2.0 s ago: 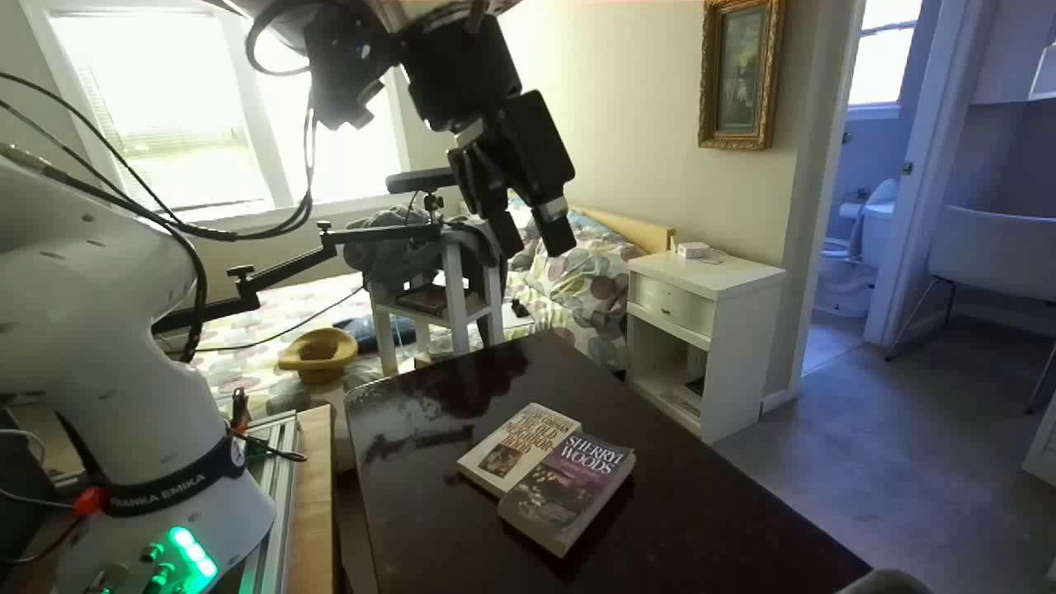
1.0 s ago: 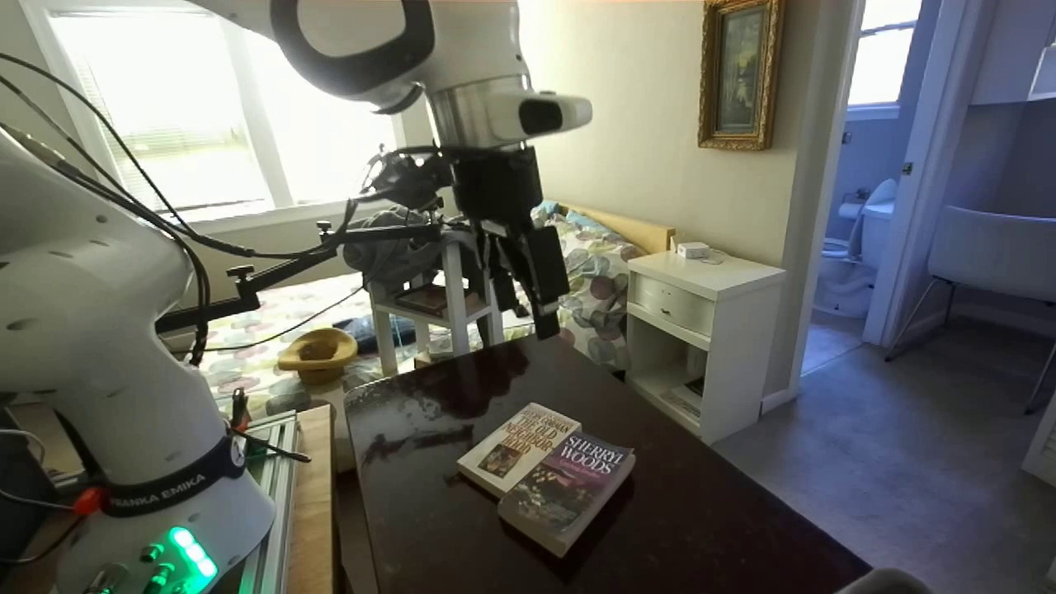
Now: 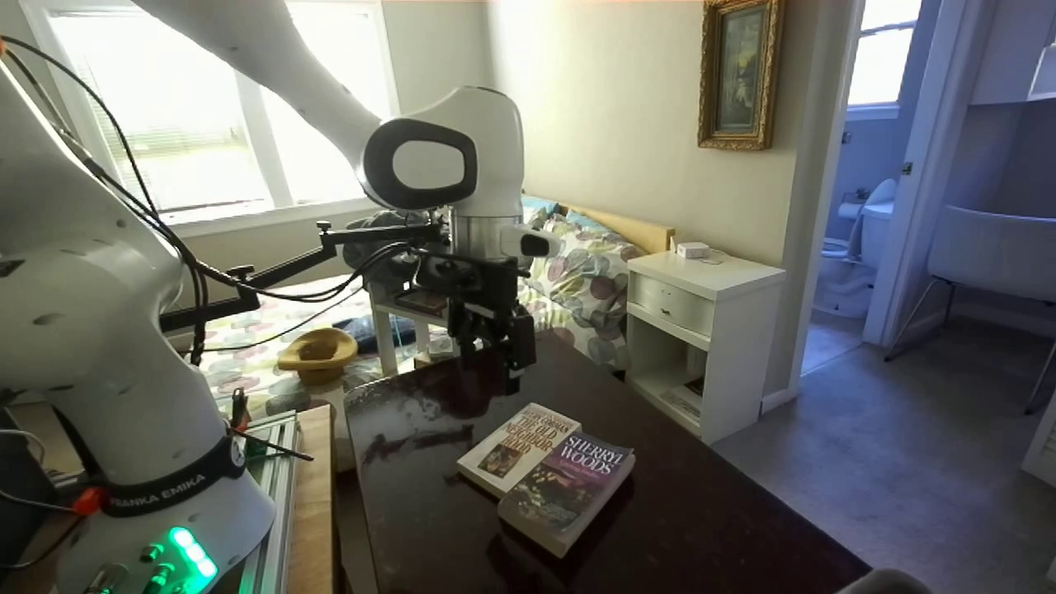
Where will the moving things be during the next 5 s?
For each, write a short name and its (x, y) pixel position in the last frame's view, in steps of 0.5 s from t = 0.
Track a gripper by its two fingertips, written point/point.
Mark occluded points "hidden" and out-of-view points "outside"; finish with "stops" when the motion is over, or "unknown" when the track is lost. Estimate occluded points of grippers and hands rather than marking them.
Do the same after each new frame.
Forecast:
white paperback book: (520, 450) (520, 450) (520, 450) (520, 450) (520, 450) (520, 451) (522, 452) (528, 452) (537, 459) stops
purple Sherryl Woods paperback: (568, 493) (568, 493) (568, 493) (568, 493) (568, 493) (568, 494) (570, 495) (575, 499) (583, 506) (588, 512) (590, 514)
gripper: (512, 392)/(473, 371) (510, 397)/(472, 376) (506, 439)/(476, 408) (517, 429)/(487, 405) (529, 430)/(496, 415) (535, 434)/(502, 423) (532, 440)/(506, 433) (530, 434)/(514, 431) (536, 436)/(524, 433) (544, 446)/(520, 439) (541, 444)/(528, 440)

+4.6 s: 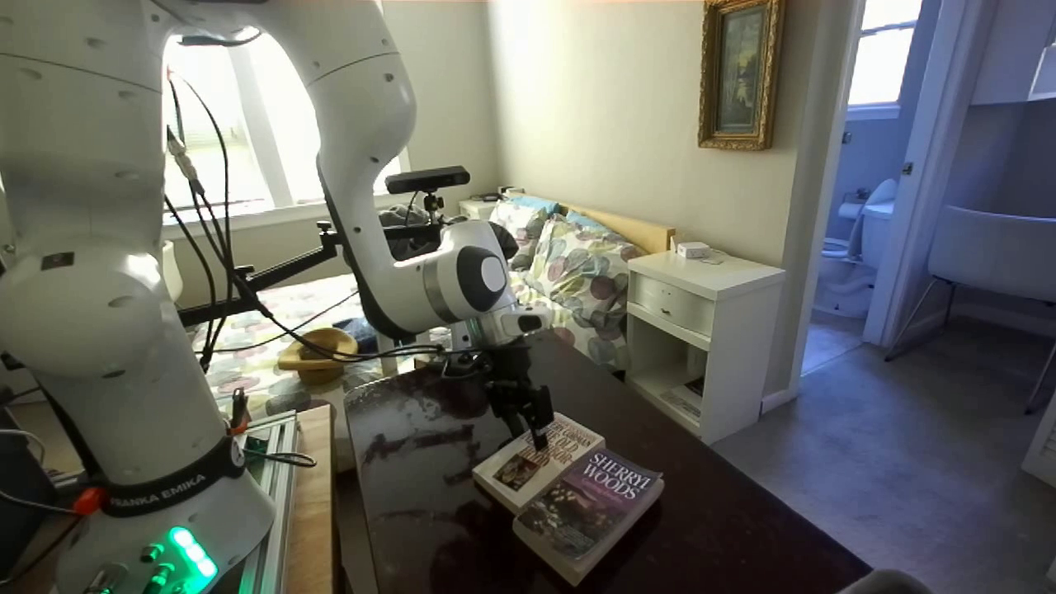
gripper: (543, 446)/(522, 440) (541, 443)/(529, 440) (541, 443)/(529, 439) (550, 444)/(529, 434) (571, 435)/(545, 423) (586, 434)/(564, 422) (590, 433)/(575, 424) (594, 425)/(587, 420) (595, 424)/(590, 420) (591, 422)/(586, 418) (590, 402)/(586, 398)

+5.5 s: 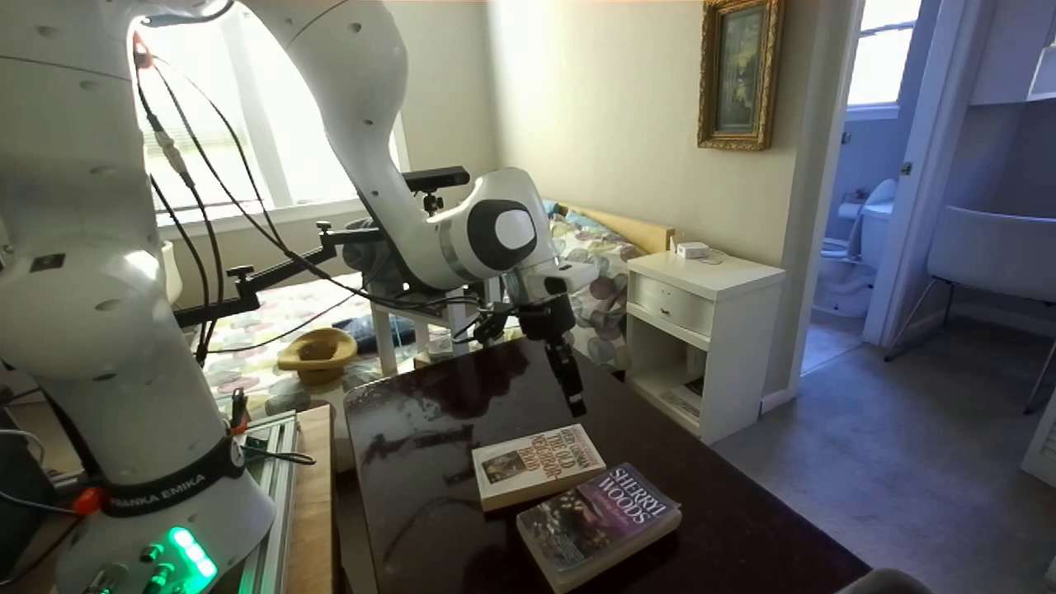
gripper: (582, 413)/(577, 404) (583, 422)/(573, 403) (589, 440)/(578, 418) (592, 450)/(582, 429) (597, 441)/(592, 430) (599, 437)/(597, 431) (595, 447)/(589, 430) (562, 443)/(554, 422) (530, 429)/(517, 413) (519, 431)/(497, 418) (523, 435)/(492, 426)

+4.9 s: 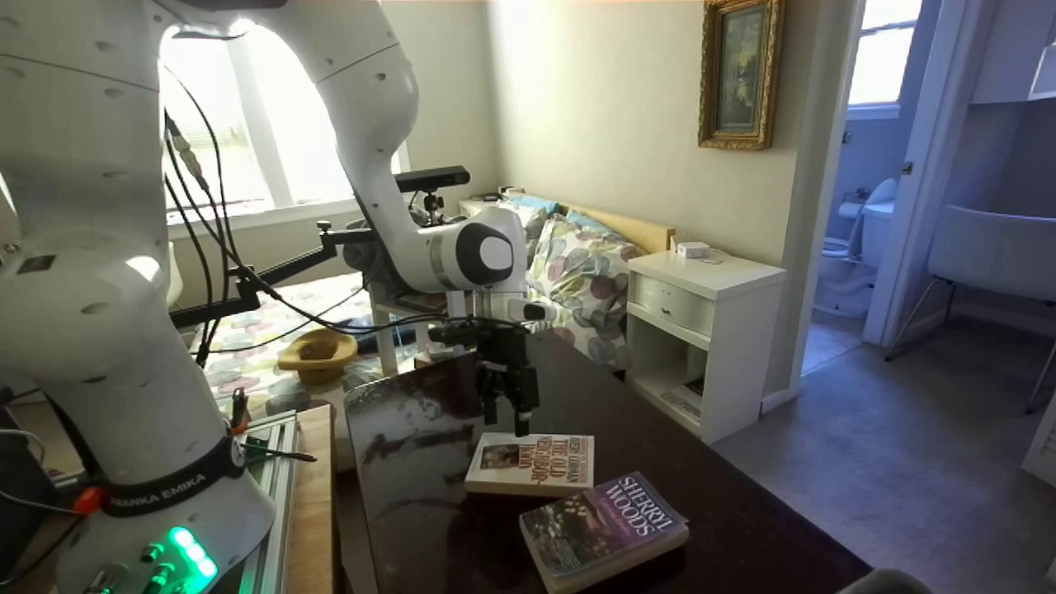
white paperback book: (531, 464) (532, 464) (533, 464) (540, 463) (560, 462) (570, 463) (582, 465) stops
gripper: (523, 434)/(494, 424) (522, 439)/(489, 431) (523, 444)/(487, 438) (522, 446)/(489, 441) (517, 445)/(500, 442) (509, 450)/(508, 450) (526, 444)/(510, 441) (551, 443)/(524, 428) (547, 462)/(537, 434) (539, 464)/(548, 429) (527, 487)/(557, 445)

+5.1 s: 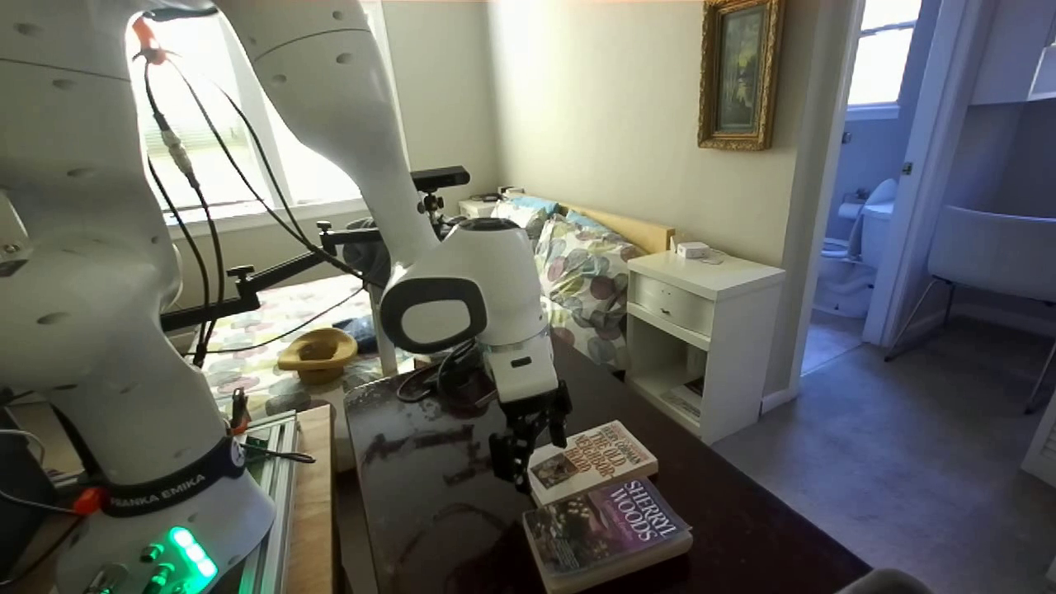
white paperback book: (586, 465) (586, 465) (587, 466) (595, 464) (599, 450) (601, 449) (602, 444) (606, 442) stops
gripper: (527, 489)/(559, 447) (535, 490)/(574, 448) (528, 505)/(570, 463) (547, 504)/(577, 473) (568, 492)/(574, 485) (573, 484)/(574, 482) (579, 464)/(580, 463) (594, 433)/(595, 431) (605, 401)/(607, 399) (583, 417)/(591, 404) (564, 438)/(582, 401)

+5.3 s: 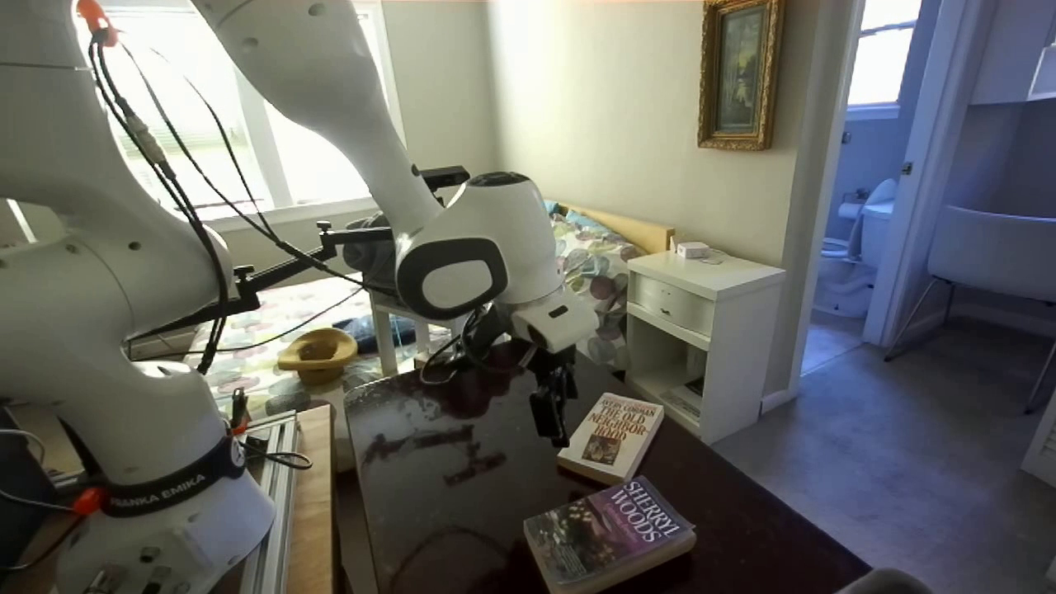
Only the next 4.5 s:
gripper: (563, 444)/(572, 400) (588, 432)/(580, 393) (592, 416)/(577, 383) (616, 420)/(589, 397) (634, 410)/(605, 392) (645, 413)/(623, 391) (637, 420)/(626, 391) (630, 422)/(628, 389) (643, 419)/(643, 384) (639, 418)/(639, 384)

